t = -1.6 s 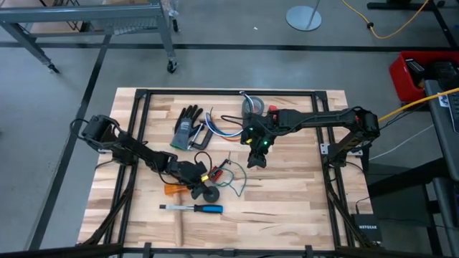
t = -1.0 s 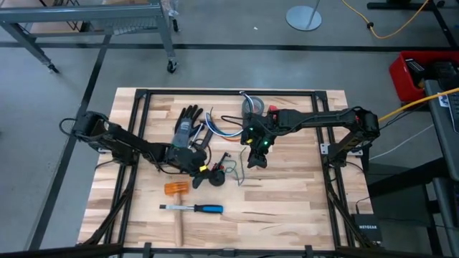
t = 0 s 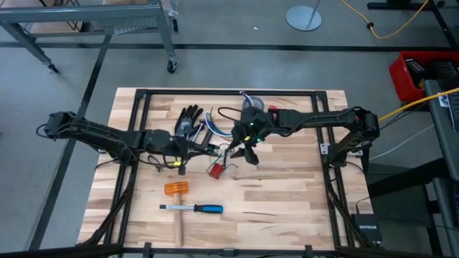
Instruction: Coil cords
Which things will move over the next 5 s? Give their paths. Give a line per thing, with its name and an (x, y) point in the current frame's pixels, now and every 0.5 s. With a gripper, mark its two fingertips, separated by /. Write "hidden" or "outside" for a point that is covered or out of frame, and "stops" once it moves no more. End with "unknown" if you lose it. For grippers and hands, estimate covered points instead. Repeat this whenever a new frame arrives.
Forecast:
black wire spool: (211, 150) (212, 149) (213, 148) (214, 149) (219, 152) (219, 153) (219, 153) (219, 155) (218, 151) (213, 145) (216, 142)
green wire: (223, 161) (223, 160) (223, 159) (224, 159) (226, 161) (226, 161) (226, 161) (226, 161) (226, 159) (225, 154) (226, 151)
robot's left gripper: (207, 153)/(207, 153) (211, 153)/(211, 153) (211, 152)/(211, 152) (211, 152)/(211, 152) (217, 155)/(217, 155) (217, 155)/(217, 155) (217, 155)/(217, 155) (217, 157)/(217, 157) (217, 149)/(217, 154) (209, 141)/(209, 146) (211, 142)/(211, 147)
robot's right gripper: (231, 157)/(229, 150) (226, 154)/(224, 146) (221, 149)/(219, 140) (220, 147)/(218, 139) (218, 147)/(217, 141) (219, 147)/(219, 145) (220, 148)/(219, 143) (219, 150)/(219, 149) (220, 146)/(220, 146) (220, 135)/(220, 135) (222, 133)/(222, 133)

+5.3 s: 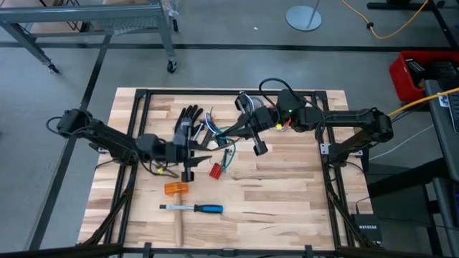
black wire spool: (222, 140) (224, 146) (224, 147) (223, 149) (223, 150) (224, 150) (224, 151) (230, 155) (243, 162) (244, 167) (243, 169)
green wire: (228, 150) (232, 156) (231, 158) (231, 159) (230, 160) (231, 161) (231, 162) (235, 167) (244, 176) (247, 177) (248, 179)
robot's left gripper: (212, 151)/(212, 156) (218, 146)/(218, 150) (222, 142)/(223, 150) (220, 146)/(221, 152) (220, 148)/(220, 149) (221, 147)/(221, 147) (224, 152)/(224, 152) (223, 150)/(223, 150) (241, 158)/(241, 158) (240, 163)/(240, 163) (236, 163)/(236, 163)
robot's right gripper: (224, 133)/(224, 133) (225, 137)/(225, 137) (223, 140)/(223, 140) (223, 141)/(223, 141) (223, 142)/(223, 141) (230, 139)/(229, 136) (260, 128)/(256, 121) (265, 137)/(264, 131) (258, 144)/(257, 138) (255, 158)/(253, 154) (254, 164)/(252, 160)

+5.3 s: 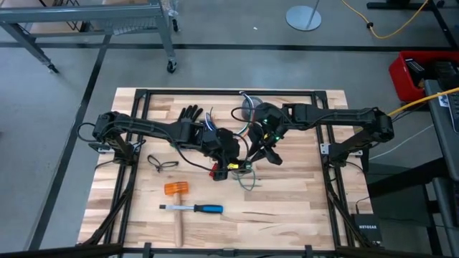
black wire spool: (242, 168) (245, 167) (245, 167) (245, 166) (245, 165) (248, 165) (249, 166) (252, 152) (259, 144) (268, 140) (290, 135)
green wire: (247, 178) (248, 177) (249, 176) (249, 176) (248, 174) (250, 172) (252, 171) (252, 162) (258, 155) (266, 149) (287, 145)
robot's left gripper: (238, 162)/(238, 162) (242, 162)/(242, 162) (245, 161)/(245, 161) (240, 161)/(240, 161) (239, 160)/(239, 160) (244, 159)/(244, 159) (244, 159)/(244, 159) (245, 148)/(245, 148) (242, 132)/(242, 132) (224, 132)/(224, 134) (190, 128)/(190, 128)
robot's right gripper: (251, 162)/(249, 157) (248, 160)/(245, 155) (248, 160)/(246, 155) (248, 160)/(246, 155) (251, 162)/(248, 158) (250, 161)/(248, 157) (249, 160)/(249, 160) (254, 149)/(254, 149) (257, 132)/(257, 132) (268, 135)/(268, 135) (292, 128)/(292, 128)

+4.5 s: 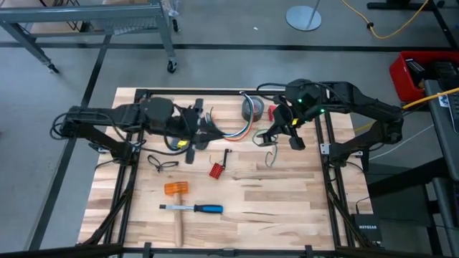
black wire spool: (268, 140) (290, 135) (303, 134) (280, 144) (259, 134) (248, 127) (250, 123) (251, 121) (250, 121) stops
green wire: (266, 149) (287, 145) (300, 146) (279, 156) (255, 143) (243, 137) (245, 136) (245, 135) (243, 135) (242, 132) (242, 132)
robot's left gripper: (224, 132)/(224, 134) (190, 128)/(190, 128) (193, 139)/(193, 139) (206, 145)/(206, 146) (221, 150)/(221, 150) (238, 145)/(238, 145) (246, 142)/(247, 147) stops
robot's right gripper: (268, 135)/(268, 135) (292, 128)/(292, 128) (308, 130)/(308, 130) (280, 145)/(280, 145) (264, 124)/(264, 124) (254, 122)/(254, 122) (256, 118)/(256, 118) (257, 116)/(257, 116) (256, 116)/(256, 116) stops

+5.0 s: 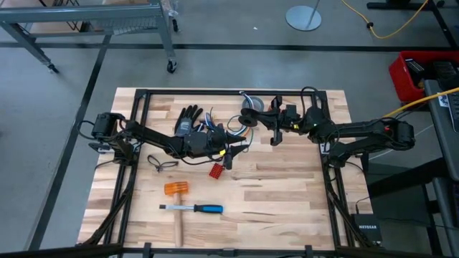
black wire spool: (248, 119) (249, 116) (250, 115) (250, 115) (250, 115) (265, 101) (280, 87) (281, 84) (276, 95) (274, 109) (269, 111)
green wire: (242, 132) (242, 130) (242, 129) (242, 128) (242, 128) (246, 129) (250, 131) (252, 132) (261, 143) (256, 149) (254, 149)
robot's left gripper: (246, 139)/(248, 145) (246, 137)/(248, 143) (246, 138)/(248, 145) (255, 139)/(257, 146) (254, 146)/(254, 147) (244, 155)/(244, 155) (237, 173)/(237, 173) (238, 181)/(238, 182) (241, 167)/(244, 172) (247, 136)/(251, 140) (249, 122)/(254, 127)
robot's right gripper: (254, 113)/(254, 113) (255, 111)/(255, 111) (256, 109)/(256, 109) (255, 110)/(255, 110) (255, 110)/(255, 110) (269, 95)/(269, 95) (292, 78)/(292, 78) (289, 81)/(289, 81) (283, 91)/(283, 91) (279, 103)/(279, 103) (274, 108)/(274, 108)

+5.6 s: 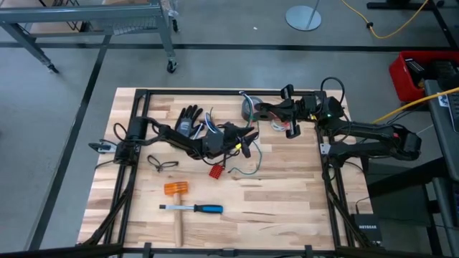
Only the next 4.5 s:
black wire spool: (264, 113) (263, 120) (263, 119) (261, 121) (258, 126) (258, 127) (259, 123) (259, 119) (255, 113) (250, 105)
green wire: (252, 149) (252, 152) (252, 152) (249, 153) (246, 153) (244, 154) (243, 152) (243, 150) (245, 148) (247, 146)
robot's left gripper: (255, 128)/(258, 132) (258, 122)/(262, 126) (260, 130)/(260, 131) (251, 130)/(251, 130) (237, 125)/(237, 125) (233, 126)/(233, 126) (238, 121)/(238, 121) (243, 123)/(243, 123) (253, 123)/(253, 123) (255, 129)/(255, 129)
robot's right gripper: (269, 107)/(269, 107) (268, 113)/(268, 113) (267, 113)/(267, 113) (266, 113)/(266, 113) (261, 122)/(261, 122) (262, 124)/(262, 124) (262, 126)/(262, 126) (264, 117)/(264, 117) (257, 113)/(257, 113) (256, 102)/(256, 102)

